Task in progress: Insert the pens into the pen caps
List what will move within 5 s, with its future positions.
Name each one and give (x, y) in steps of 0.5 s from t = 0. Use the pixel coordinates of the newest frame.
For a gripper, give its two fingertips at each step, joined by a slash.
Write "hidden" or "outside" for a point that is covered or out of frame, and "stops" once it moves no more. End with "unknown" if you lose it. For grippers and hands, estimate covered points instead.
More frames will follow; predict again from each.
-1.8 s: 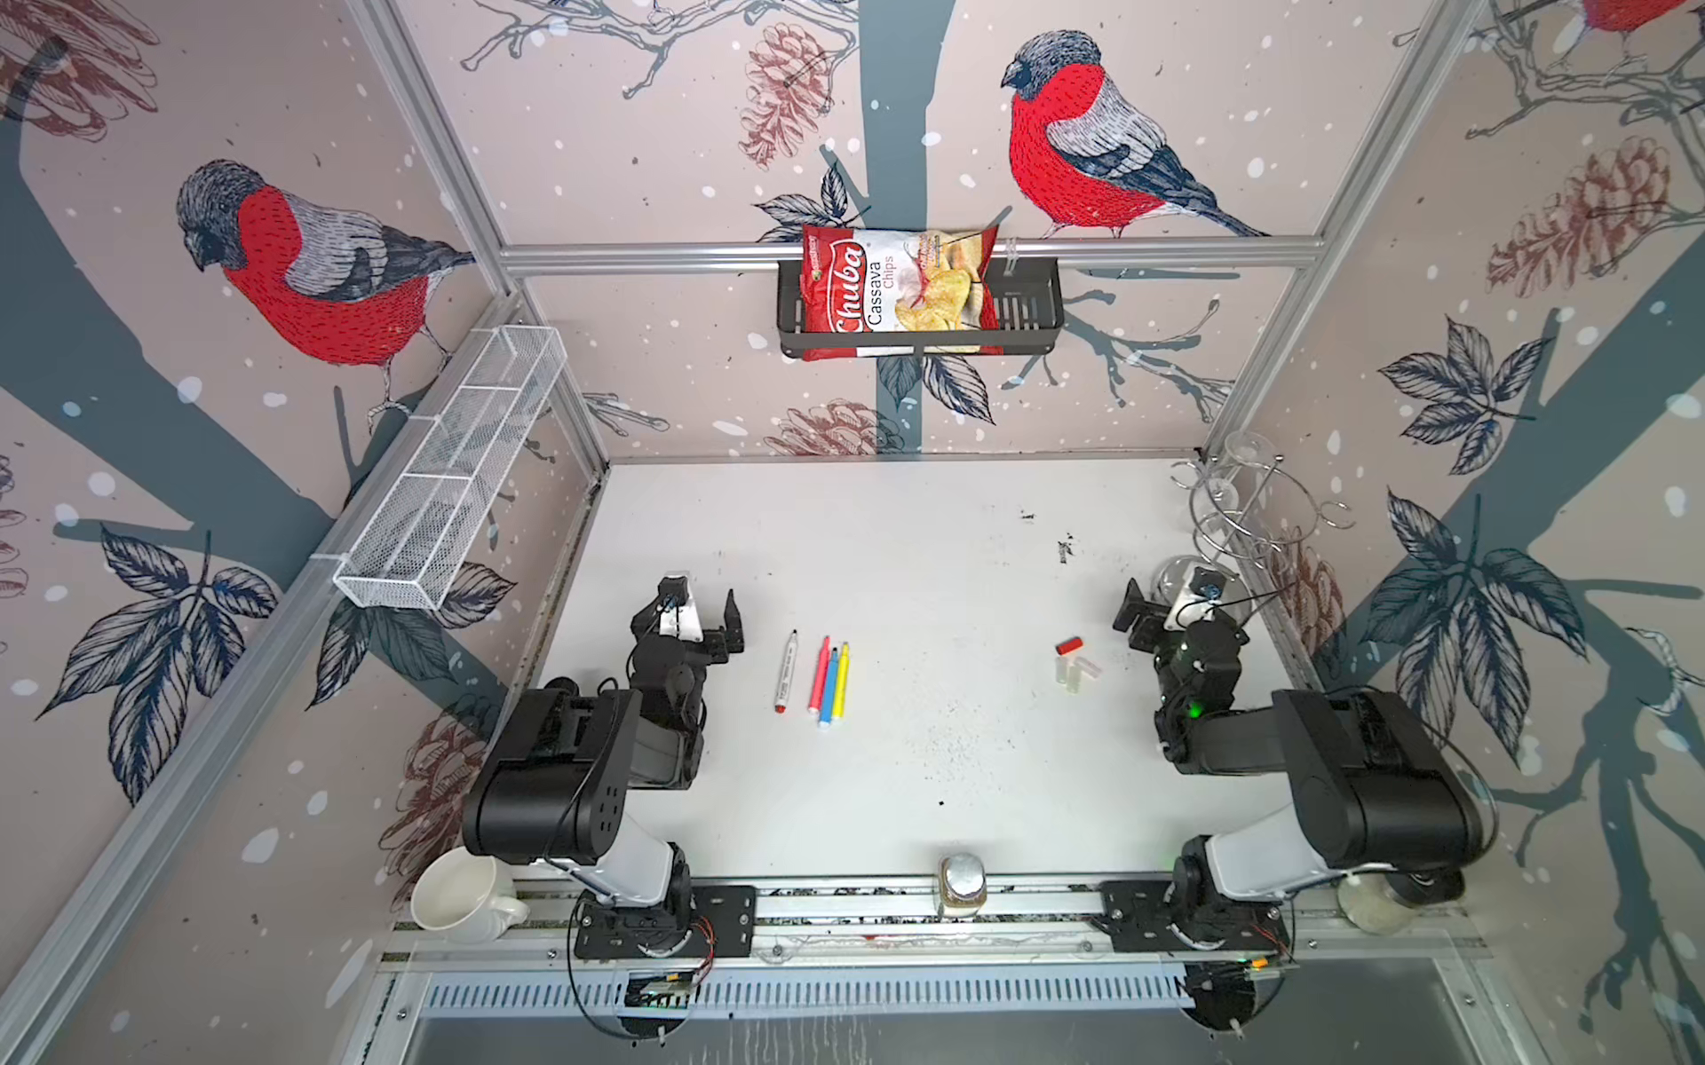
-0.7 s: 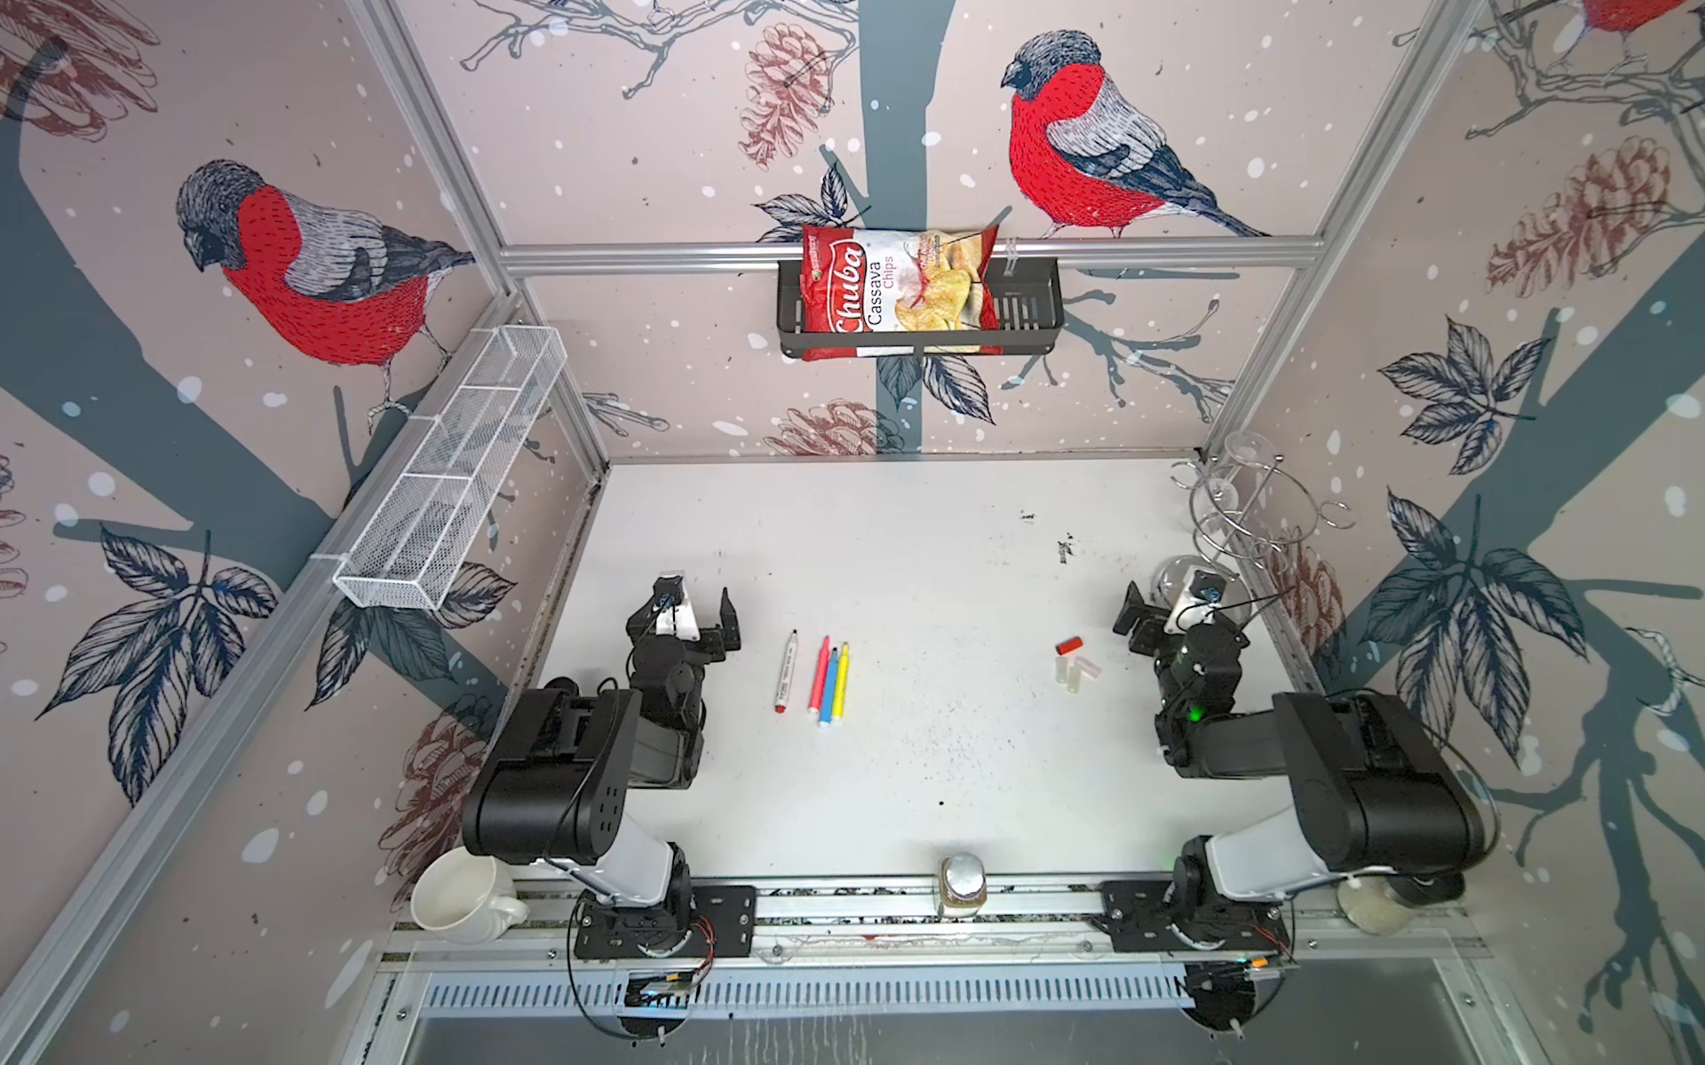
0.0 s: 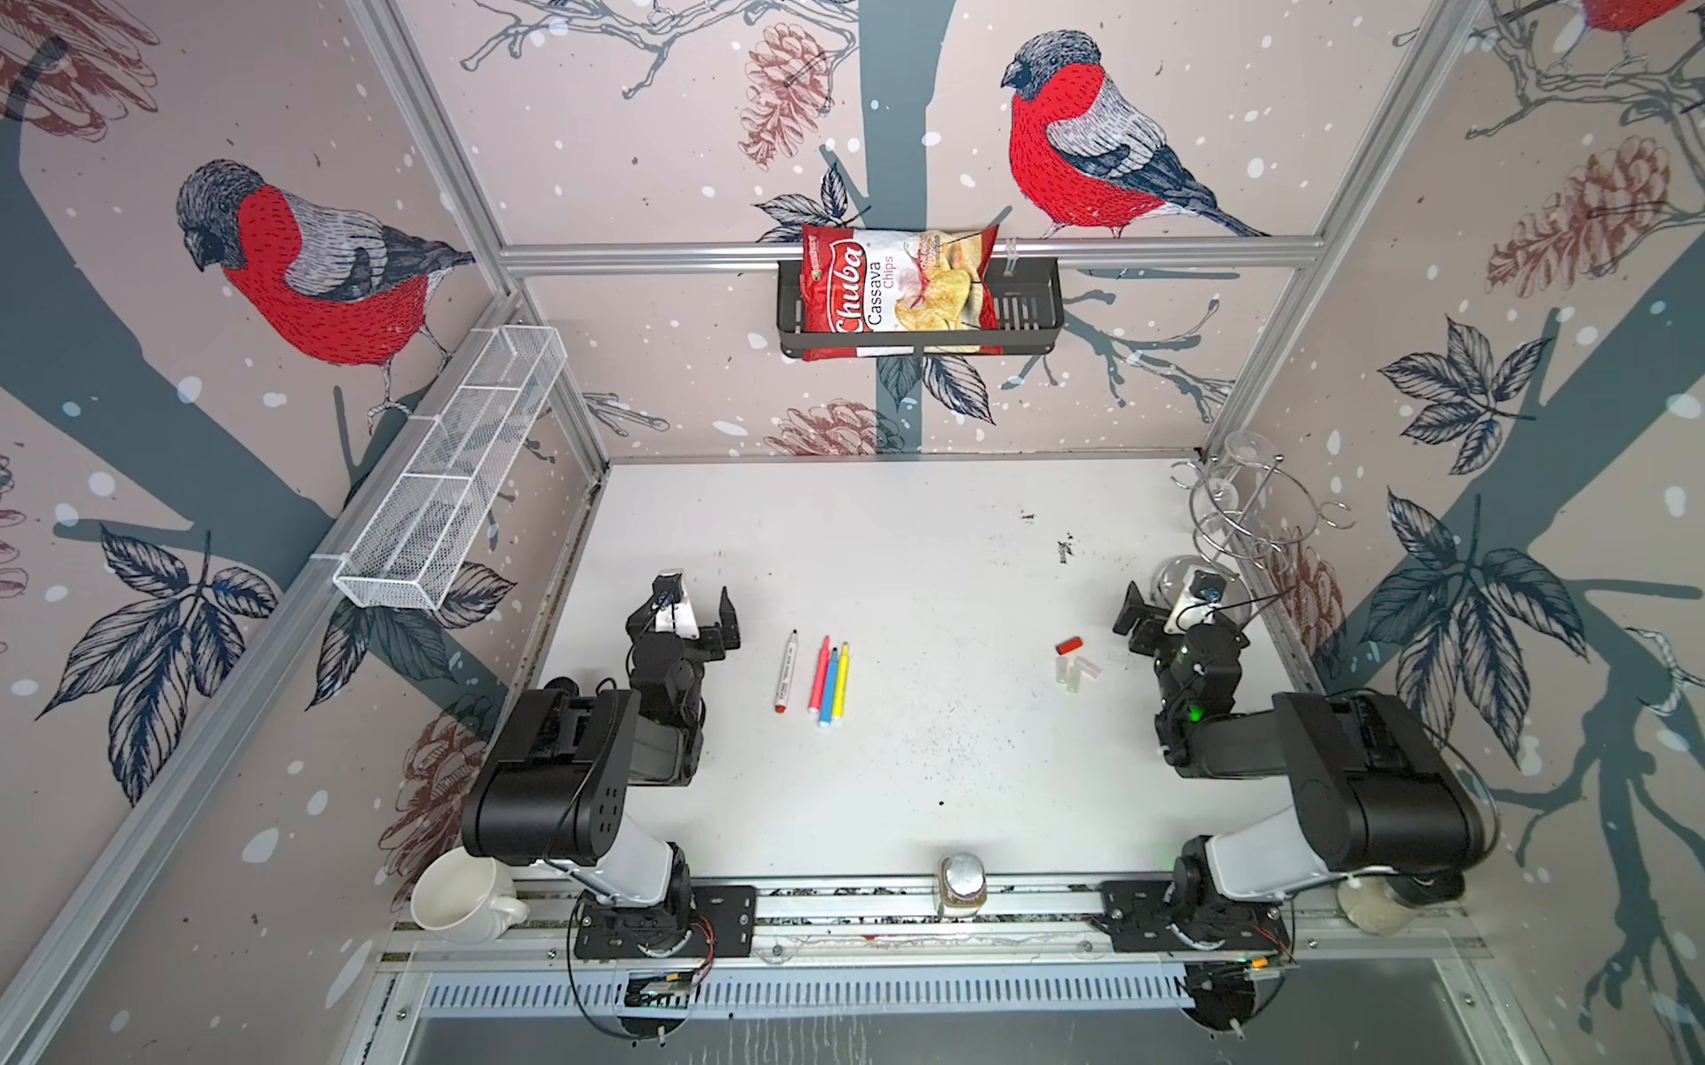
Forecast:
robot's left gripper: (659, 596)/(723, 591) (661, 597)/(726, 592) (620, 542)/(689, 514) (681, 581)/(738, 563) (732, 627)/(778, 617) (745, 642)/(786, 632) (758, 663)/(796, 654) (770, 674)/(801, 668) (771, 682)/(795, 678) (776, 680)/(790, 678) (777, 666)/(787, 665)
robot's right gripper: (1132, 586)/(1198, 601) (1132, 586)/(1198, 601) (1134, 483)/(1200, 500) (1111, 527)/(1159, 552) (1064, 552)/(1120, 570) (1066, 576)/(1128, 600) (1070, 586)/(1132, 614) (1063, 594)/(1124, 621) stops

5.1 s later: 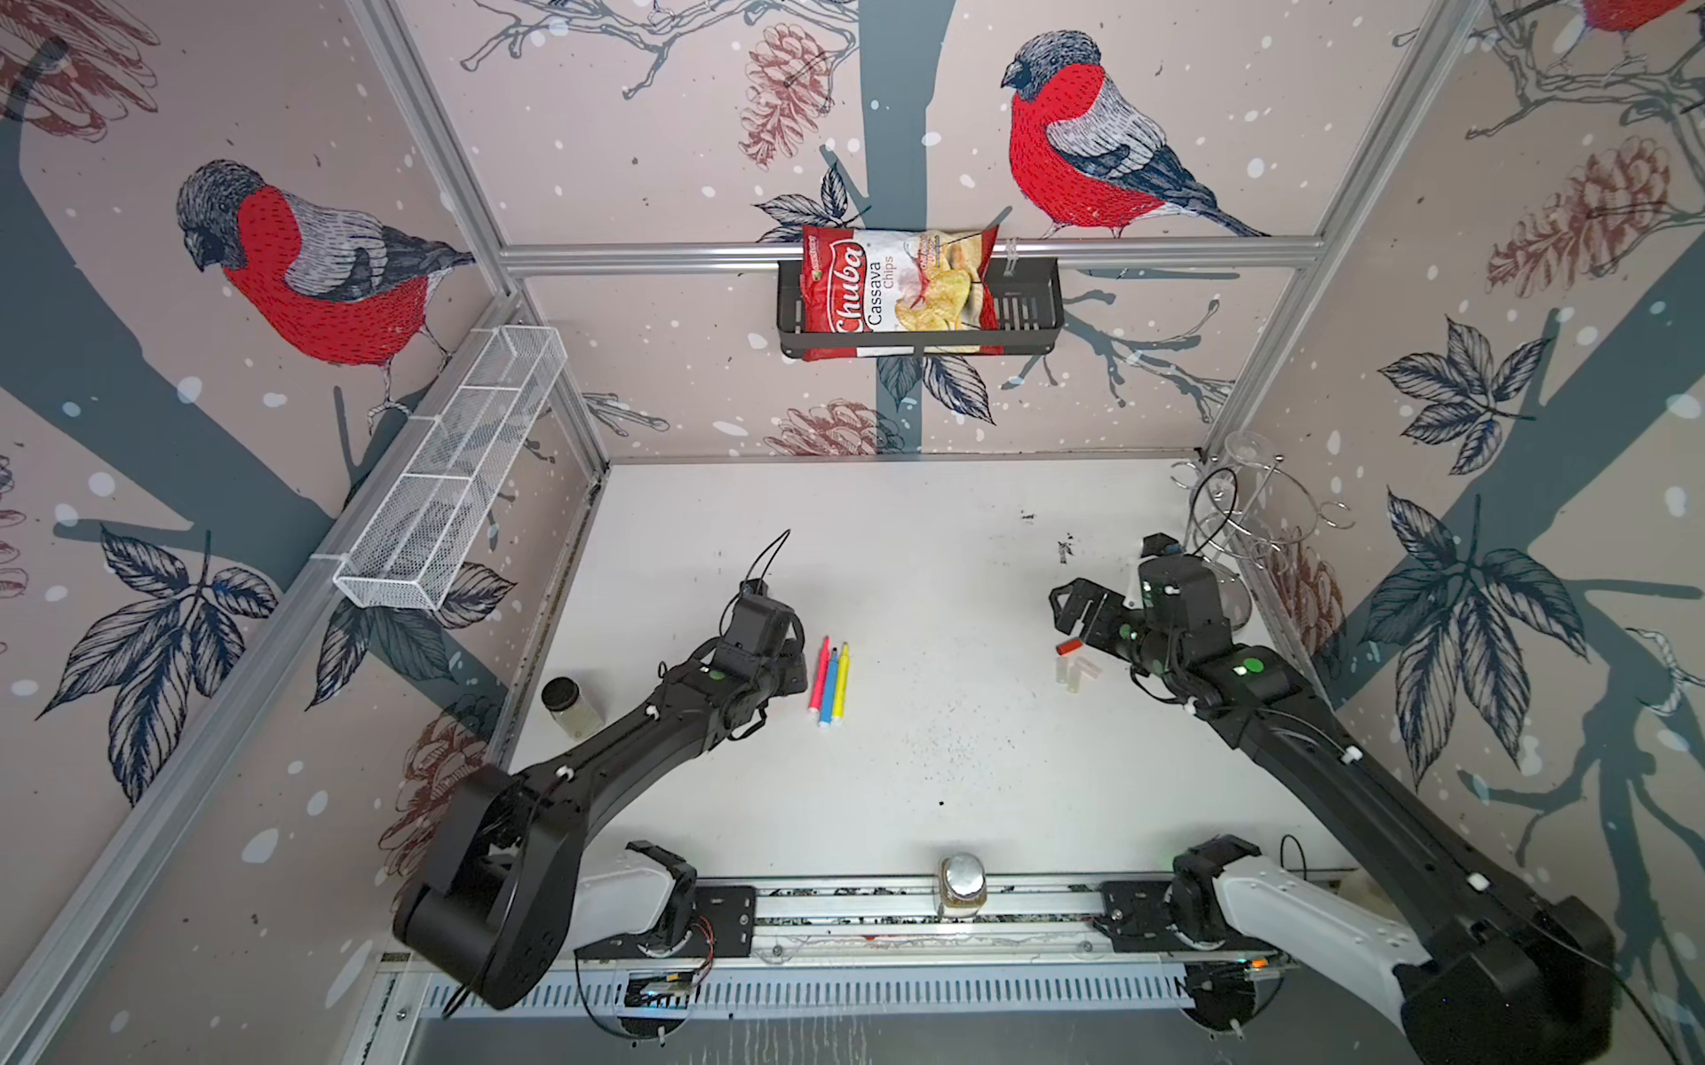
white marker pen: hidden (813, 626) (858, 633) (885, 640) (895, 642) (900, 639) (900, 639) (898, 641) (893, 642) (867, 637) (838, 634)
robot's left gripper: (780, 660)/(790, 659) (811, 642)/(820, 643) (857, 648)/(865, 650) (884, 649)/(892, 652) (893, 650)/(901, 654) (899, 650)/(907, 654) (894, 647)/(916, 657) (904, 663)/(920, 672) (907, 667)/(915, 671) (883, 660)/(891, 663) (850, 653)/(859, 655)
robot's right gripper: (1053, 594)/(1110, 619) (982, 610)/(1027, 611) (926, 630)/(962, 619) (904, 633)/(932, 622) (889, 630)/(911, 622) (890, 631)/(902, 627) (892, 628)/(899, 626) (892, 630)/(899, 627) (886, 637)/(893, 634) (889, 631)/(918, 619) (973, 581)/(1009, 589)

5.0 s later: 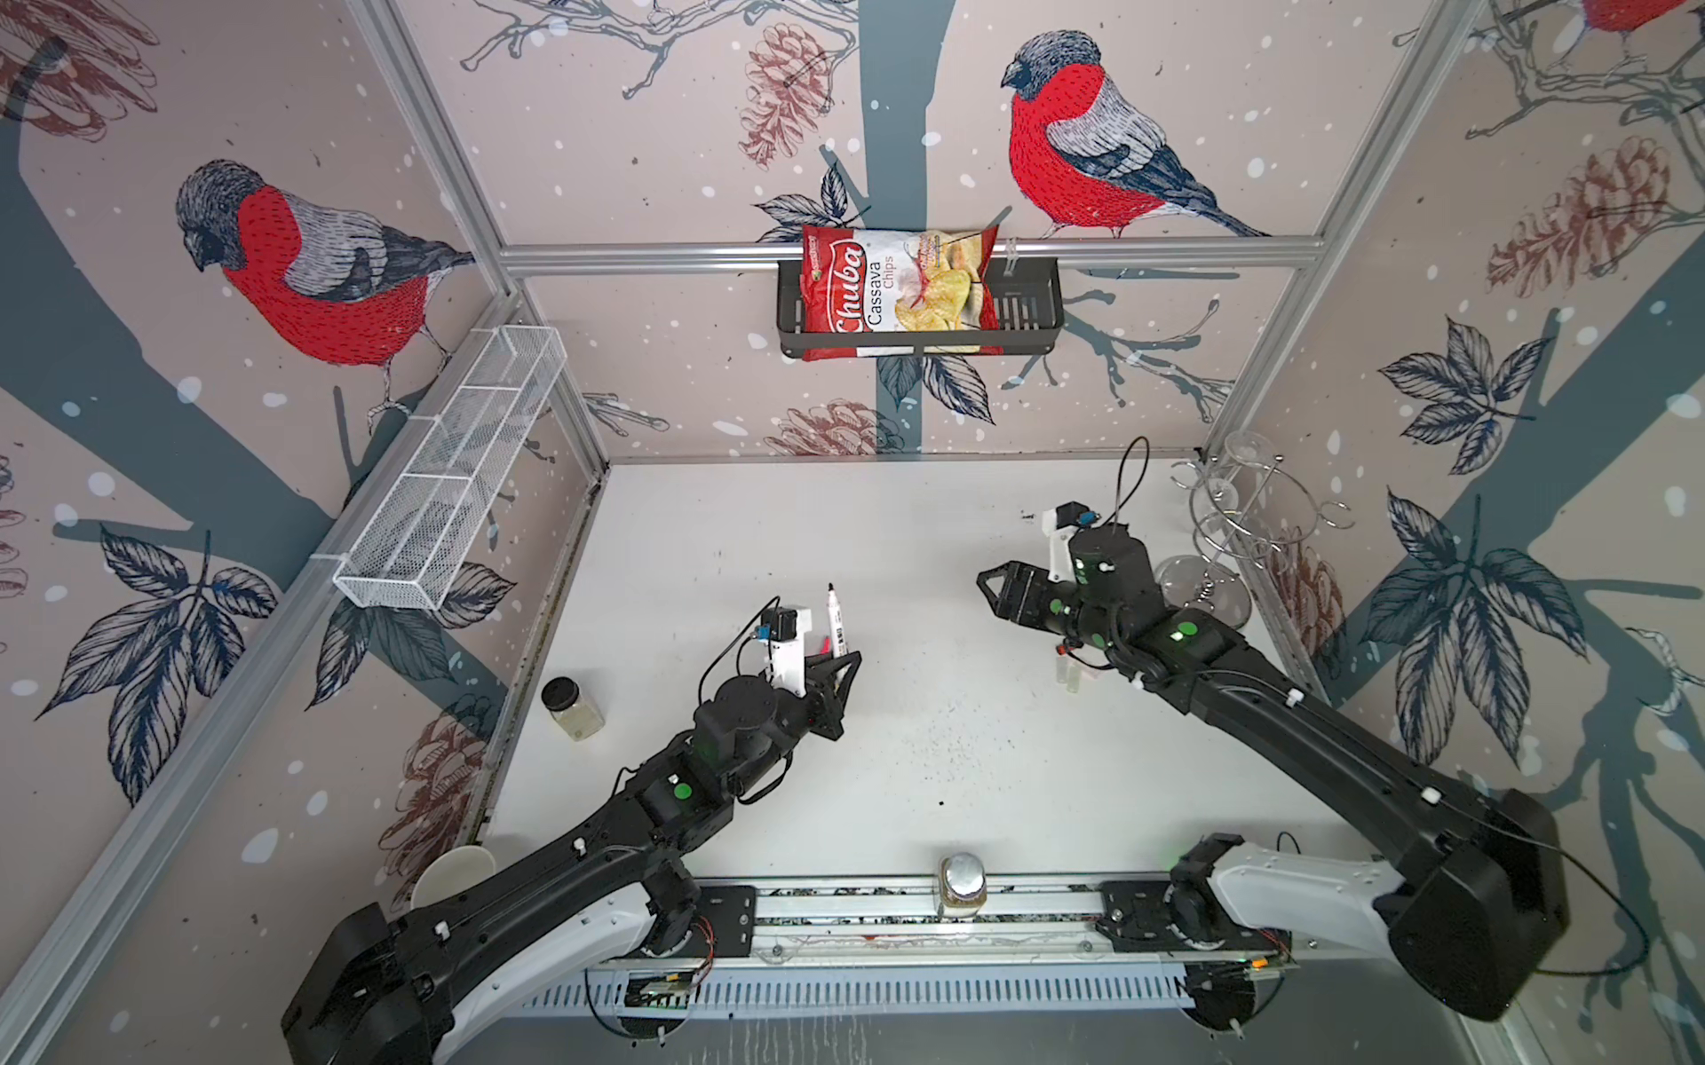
red pen cap: (1068, 644) (1068, 644) (1068, 644) (1068, 644) (1068, 644) (1068, 644) (1068, 644) (1068, 644) (1063, 640) (1051, 623) (1040, 606)
robot's left gripper: (849, 653)/(858, 656) (846, 654)/(855, 657) (843, 656)/(852, 659) (841, 658)/(851, 660) (837, 658)/(847, 660) (836, 658)/(846, 660) (835, 656)/(845, 659) (831, 651)/(840, 653) (818, 655)/(828, 657) stops
robot's right gripper: (978, 579)/(1015, 589) (1045, 570)/(1089, 606) (1055, 584)/(1091, 621) (1069, 608)/(1096, 637) (1061, 624)/(1082, 645) (1064, 633)/(1082, 652) (1062, 634)/(1079, 651) (1063, 633)/(1080, 649) (1063, 634)/(1076, 645) (1065, 636)/(1074, 642) (1045, 605)/(1054, 611)

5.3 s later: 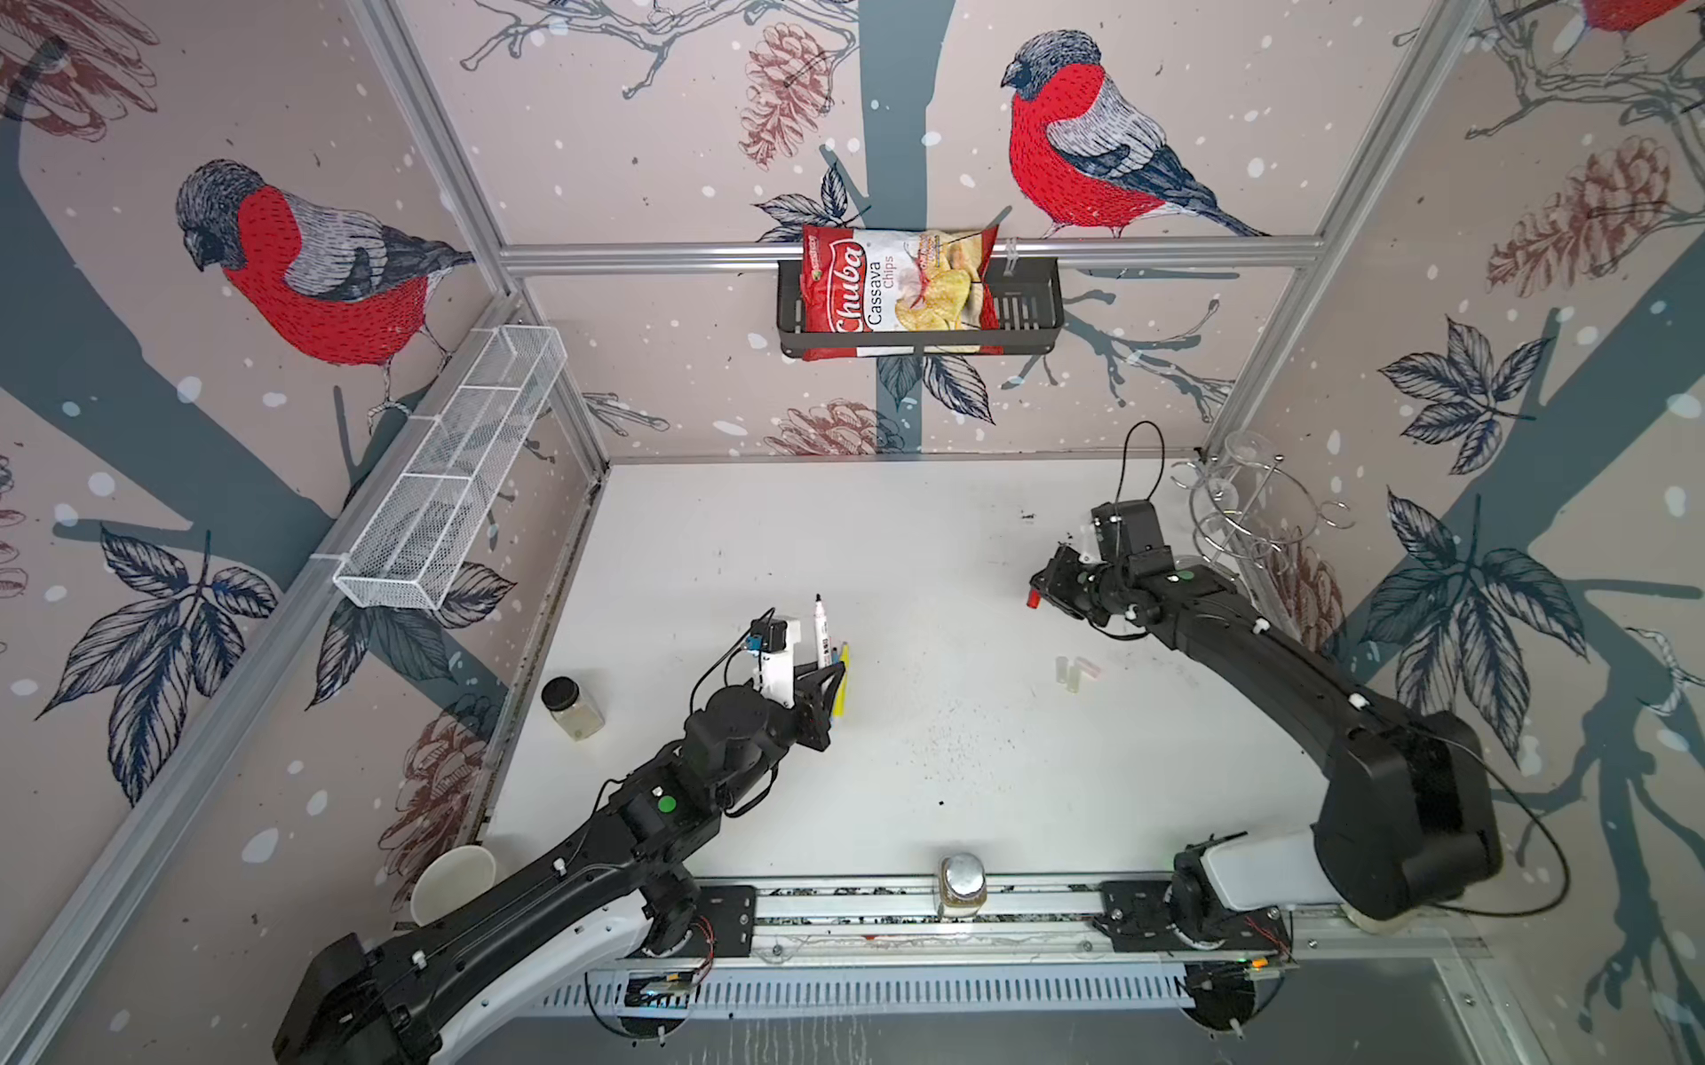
white marker pen: (823, 644) (856, 651) (892, 663) (920, 671) (929, 672) (939, 673) (940, 671) (939, 668) (935, 671) stops
red pen cap: (1034, 596) (1018, 581) (1000, 576) (983, 581) (971, 588) (959, 595) (952, 605) (946, 614) (940, 623) (932, 631) (929, 634)
robot's left gripper: (832, 663)/(842, 666) (867, 673)/(876, 677) (898, 687)/(905, 693) (939, 700)/(945, 707) stops
robot's right gripper: (1032, 581)/(1040, 586) (1020, 562)/(1028, 566) (998, 556)/(1004, 557) (984, 560)/(990, 559) (967, 567)/(972, 565) (957, 574)/(962, 571) (950, 582)/(954, 578) (945, 592)/(950, 588) (938, 607)/(942, 603) (929, 614)/(933, 609) (927, 616)/(930, 610)

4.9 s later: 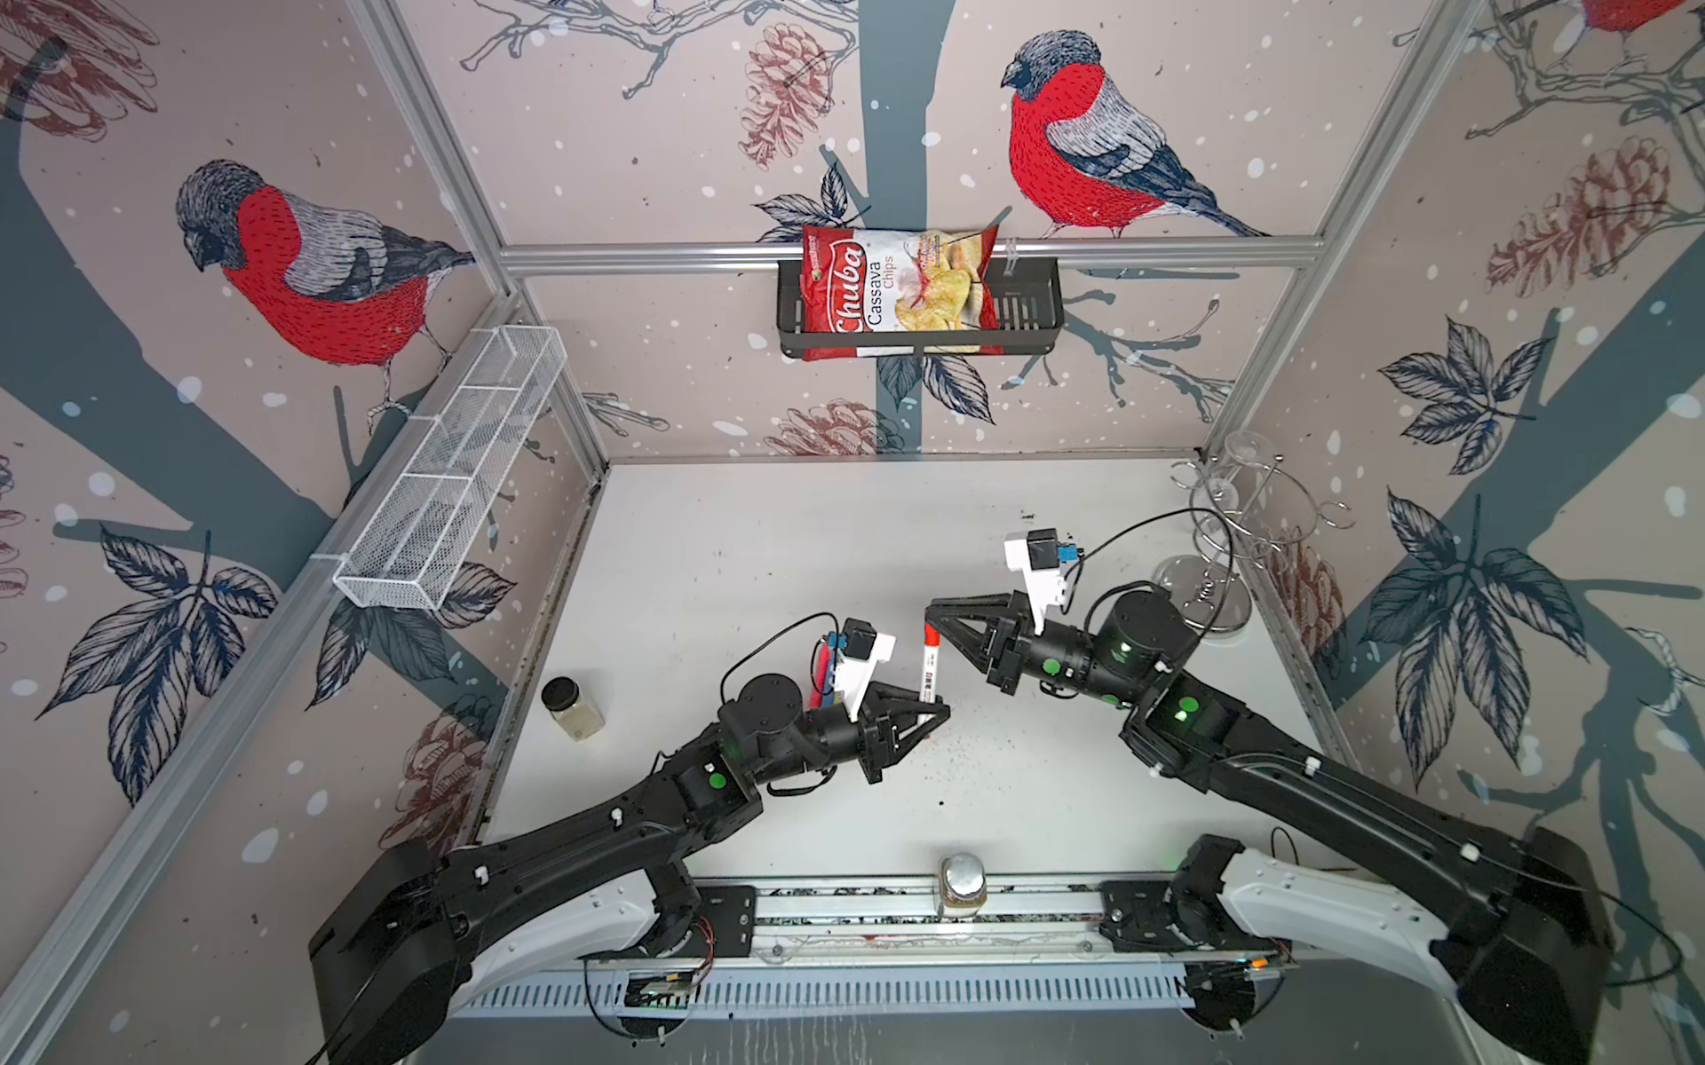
white marker pen: (927, 676) (919, 677) (903, 679) (895, 674) (885, 634) (871, 628) (873, 632) stops
red pen cap: (930, 634) (922, 635) (908, 639) (898, 634) (877, 591) (861, 583) (864, 586) (867, 590) stops
robot's left gripper: (942, 700)/(948, 707) (938, 700)/(943, 708) (920, 700)/(925, 708) (908, 693)/(913, 701) (904, 655)/(911, 662) (892, 646)/(899, 653) (893, 649)/(900, 656) (896, 653)/(903, 660) (898, 659)/(905, 667) stops
robot's right gripper: (927, 616)/(931, 610) (913, 623)/(915, 616) (902, 627)/(905, 619) (895, 624)/(900, 617) (895, 674)/(906, 649) (919, 687)/(930, 654) (896, 666)/(911, 636) (879, 656)/(894, 629) (868, 654)/(881, 636) stops

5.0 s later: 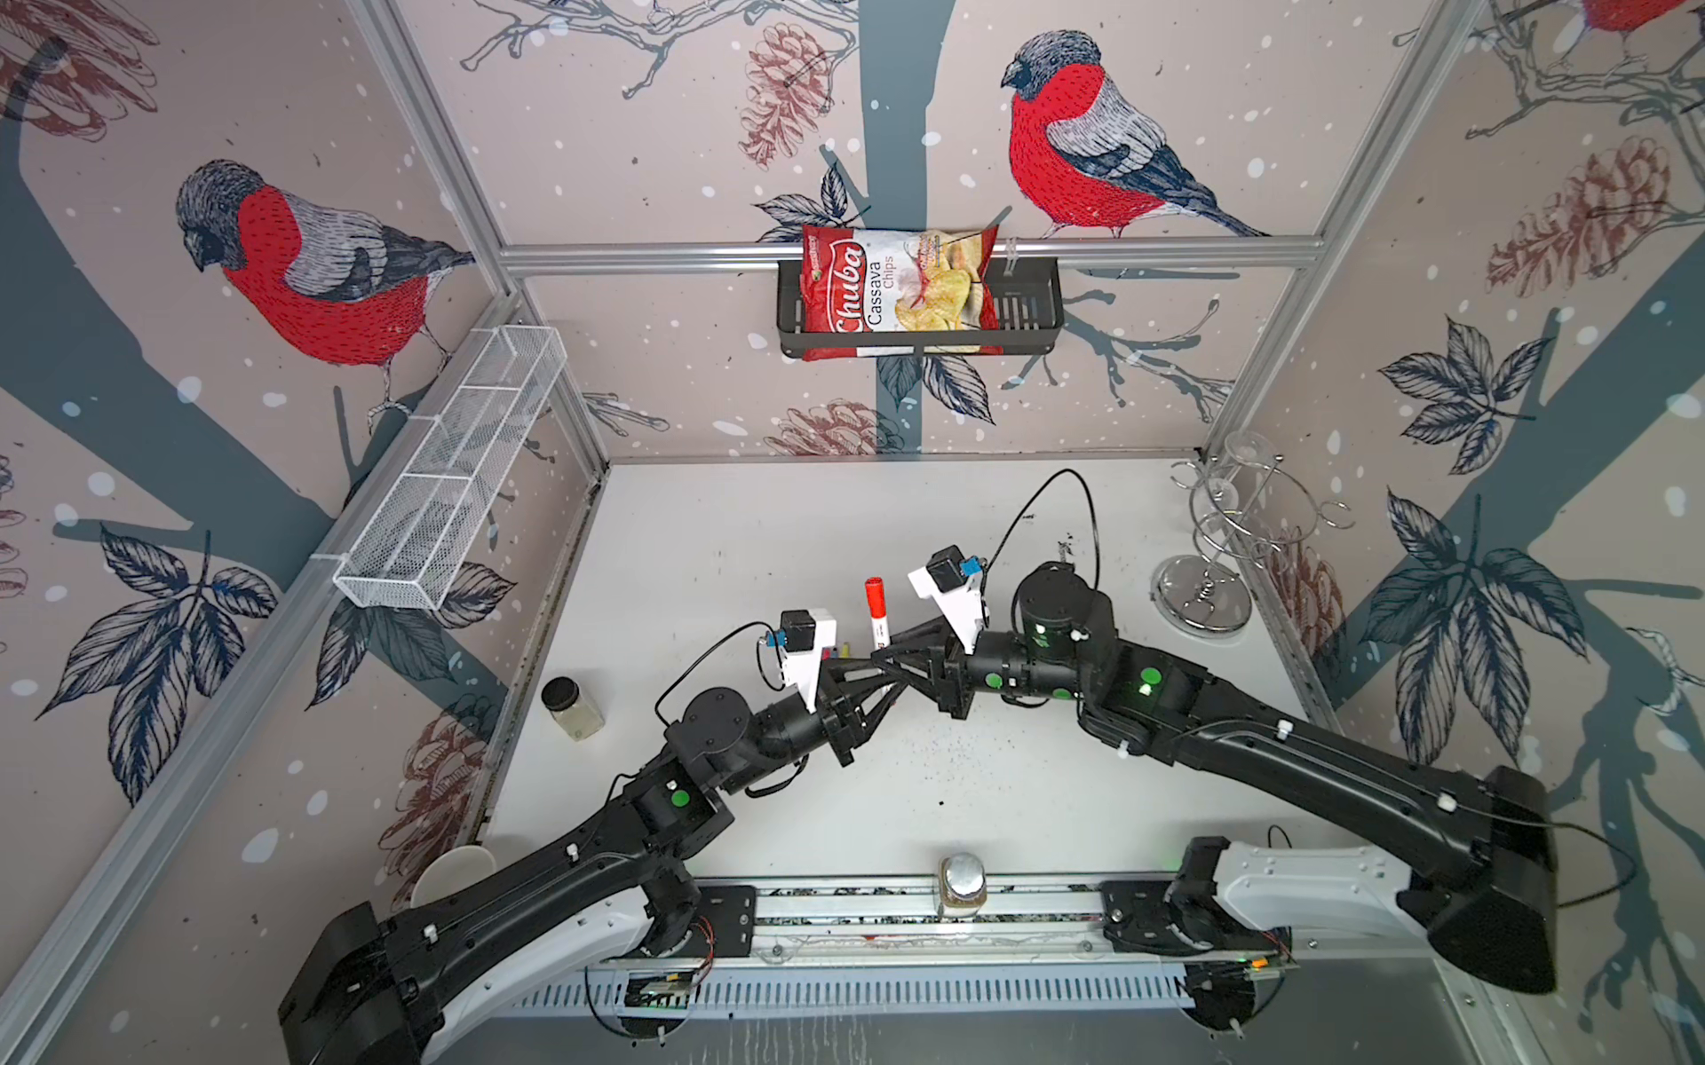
white marker pen: (882, 639) (931, 596) (972, 563) (988, 563) (1023, 549) (1038, 551) (1052, 553) (1059, 548) stops
red pen cap: (877, 596) (928, 549) (971, 513) (986, 519) (1018, 506) hidden hidden hidden hidden hidden hidden
robot's left gripper: (898, 662)/(908, 674) (880, 659)/(901, 682) (867, 663)/(890, 683) (859, 662)/(883, 682) (852, 665)/(876, 684) stops
robot's right gripper: (874, 655)/(879, 647) (916, 603)/(923, 598) (961, 571)/(970, 569) (980, 569)/(989, 568) (1018, 549)/(1028, 549) (1035, 555)/(1045, 555) (1046, 554)/(1056, 553) (1054, 551)/(1063, 550) (1055, 544)/(1064, 543) (1050, 545)/(1070, 543) (1049, 544)/(1080, 542)

